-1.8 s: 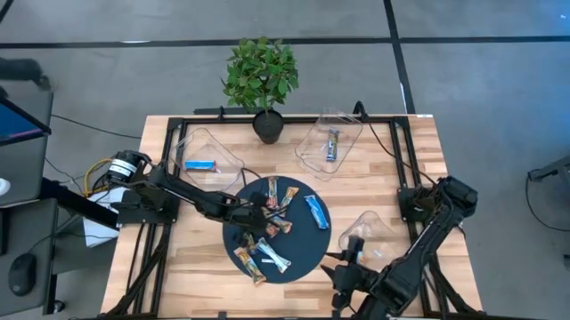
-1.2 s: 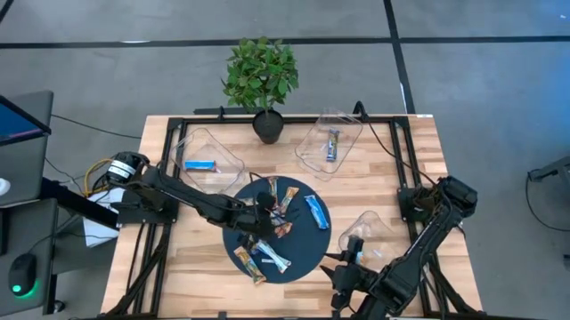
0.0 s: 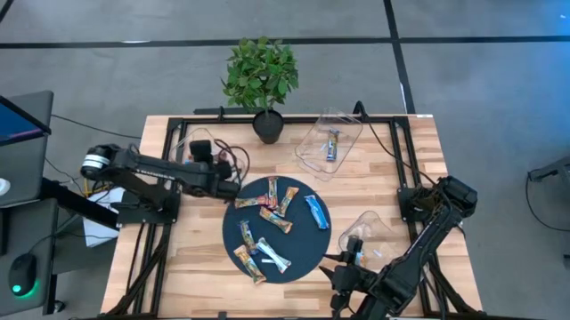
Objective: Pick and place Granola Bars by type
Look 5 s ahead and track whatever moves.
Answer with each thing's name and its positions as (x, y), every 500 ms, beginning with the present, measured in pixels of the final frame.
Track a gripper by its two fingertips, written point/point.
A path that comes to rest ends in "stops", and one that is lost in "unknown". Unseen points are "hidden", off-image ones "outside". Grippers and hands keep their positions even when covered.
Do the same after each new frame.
robot's left gripper: (206, 156)/(206, 159) (203, 157)/(204, 162) (204, 155)/(207, 164) (220, 177)/(222, 188) (224, 216)/(225, 228) stops
robot's right gripper: (320, 266)/(322, 256) (316, 260)/(319, 250) (312, 252)/(316, 243) (300, 214)/(304, 207) (307, 207)/(312, 199) (311, 215)/(320, 205) (312, 216)/(321, 206) (316, 216)/(325, 207) (318, 214)/(323, 209) (316, 214)/(319, 211) (308, 208)/(311, 205)

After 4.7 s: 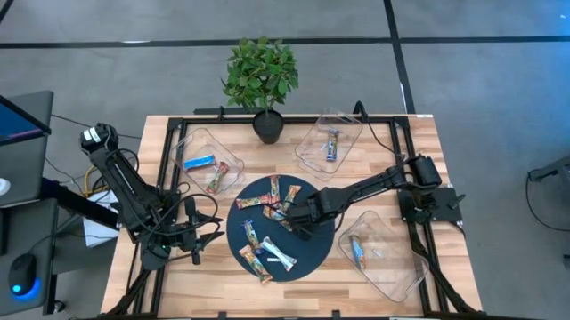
bright blue granola bar: hidden (305, 187) (315, 154) hidden hidden (320, 155) stops
robot's left gripper: (224, 221)/(225, 232) (223, 221)/(224, 232) (223, 221)/(224, 232) (223, 220)/(224, 231) (223, 220)/(224, 231) (223, 220)/(224, 231) (225, 223)/(225, 234) (245, 243)/(241, 253) (254, 258)/(248, 267) (259, 257)/(253, 266) (258, 211)/(258, 221)
robot's right gripper: (309, 217)/(312, 214) (312, 195)/(315, 191) (324, 154)/(326, 150) (328, 135)/(331, 132) (324, 138)/(329, 134) (321, 144)/(330, 136) (315, 192)/(320, 181) (313, 265)/(316, 253) (314, 270)/(316, 258) (312, 267)/(314, 256) (307, 258)/(310, 248)

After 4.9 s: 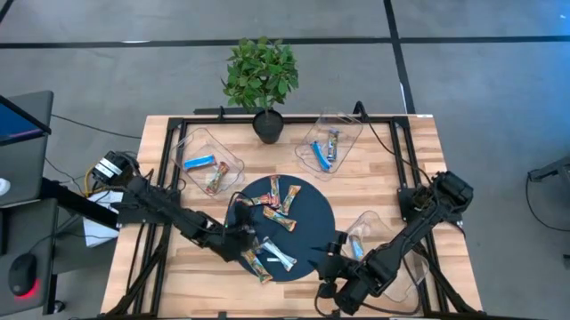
red and blue granola bar: (254, 201) (254, 201) (255, 201) (261, 201) (263, 200) (265, 200) (265, 200) (266, 201) hidden hidden hidden
robot's left gripper: (261, 223)/(259, 232) (260, 196)/(260, 206) (260, 193)/(260, 204) (259, 195)/(258, 207) (262, 195)/(261, 203) (262, 197)/(261, 200) (265, 197)/(265, 200) (265, 194)/(265, 197) (230, 172)/(230, 175) (213, 163)/(213, 166) (206, 157)/(208, 163)
robot's right gripper: (309, 260)/(311, 249) (305, 255)/(308, 245) (306, 256)/(308, 246) (305, 256)/(308, 246) (305, 256)/(308, 246) (305, 256)/(308, 246) (306, 255)/(308, 246) (306, 255)/(308, 246) (306, 256)/(308, 246) (305, 255)/(308, 245) (290, 260)/(292, 250)

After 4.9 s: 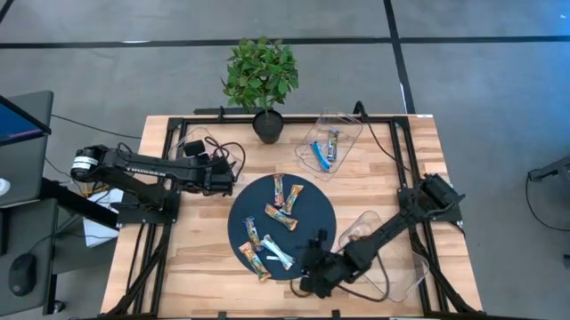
white granola bar: (278, 252) (278, 252) (278, 252) (279, 248) (278, 246) (288, 246) (326, 246) (362, 255) (365, 256) stops
robot's left gripper: (206, 158)/(207, 163) (203, 154)/(208, 166) (209, 164)/(214, 176) (213, 179)/(219, 193) (217, 208)/(223, 223) (217, 212)/(223, 227) (217, 212)/(223, 227) (217, 212)/(223, 227) (219, 208)/(226, 222) (225, 210)/(228, 225) (230, 217)/(232, 231)
robot's right gripper: (293, 258)/(295, 248) (277, 259)/(279, 246) (274, 259)/(276, 244) (276, 253)/(278, 240) (277, 246)/(278, 243) (276, 249)/(276, 246) (325, 248)/(327, 245) (365, 258)/(367, 256) (371, 257)/(377, 253) (352, 252)/(363, 241) (303, 246)/(308, 232)

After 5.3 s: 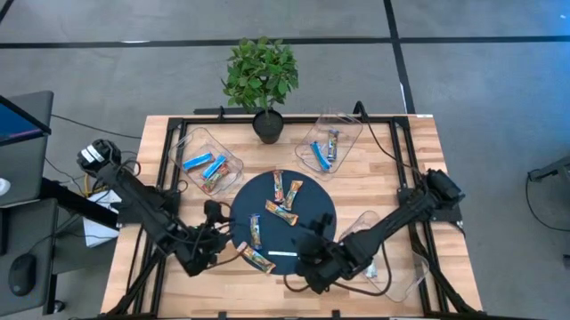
red granola bar: (279, 187) (279, 187) (279, 187) hidden hidden hidden hidden hidden (243, 168) (220, 165) (216, 167)
robot's left gripper: (236, 219)/(234, 233) (257, 209)/(255, 223) (273, 188)/(268, 200) (279, 182)/(273, 192) (280, 180)/(273, 190) (282, 180)/(274, 189) (277, 178)/(276, 180) (277, 178)/(276, 180) (239, 159)/(239, 162) (223, 156)/(223, 159) (201, 160)/(201, 163)
robot's right gripper: (292, 239)/(297, 225) (297, 237)/(302, 225) (299, 240)/(304, 227) (299, 240)/(304, 228) (300, 241)/(304, 228) (300, 242)/(305, 229) (300, 243)/(305, 230) (300, 243)/(305, 230) (300, 245)/(304, 232) stops

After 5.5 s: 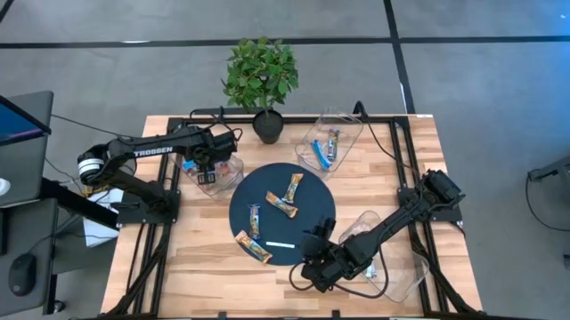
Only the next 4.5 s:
orange granola bar: (281, 204) (281, 204) (281, 204) (281, 204) (280, 205) (279, 205) (276, 206) (275, 212) (296, 221) (329, 235)
robot's left gripper: (206, 157)/(206, 164) (209, 151)/(210, 160) (207, 161)/(206, 172) (209, 177)/(207, 188) stops
robot's right gripper: (299, 245)/(303, 232) (297, 240)/(301, 228) (280, 231)/(283, 218) (273, 209)/(277, 197) (274, 209)/(278, 198) (276, 204)/(278, 199) (272, 207)/(272, 204) (271, 214)/(271, 211) (287, 221)/(287, 218) (325, 235)/(326, 232)

